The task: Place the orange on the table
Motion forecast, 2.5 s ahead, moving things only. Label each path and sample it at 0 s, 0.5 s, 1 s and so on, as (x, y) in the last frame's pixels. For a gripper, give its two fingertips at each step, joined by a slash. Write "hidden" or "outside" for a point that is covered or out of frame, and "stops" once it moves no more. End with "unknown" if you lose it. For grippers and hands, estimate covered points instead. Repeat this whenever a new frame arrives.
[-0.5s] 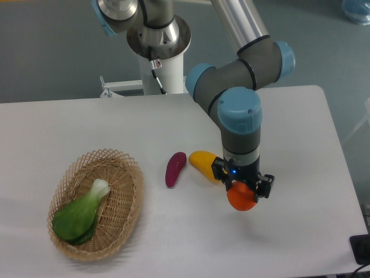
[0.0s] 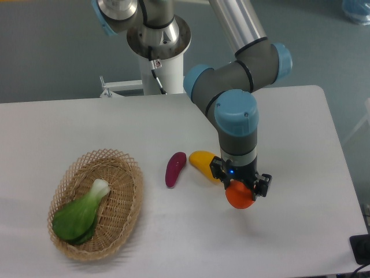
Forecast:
orange: (240, 195) (232, 197) (226, 203) (225, 212) (225, 221) (224, 226)
black robot gripper: (227, 192)/(254, 199) (220, 193)/(246, 202) (213, 199)/(239, 207) (220, 199)/(251, 207) (227, 199)/(263, 207) (231, 199)/(269, 207)

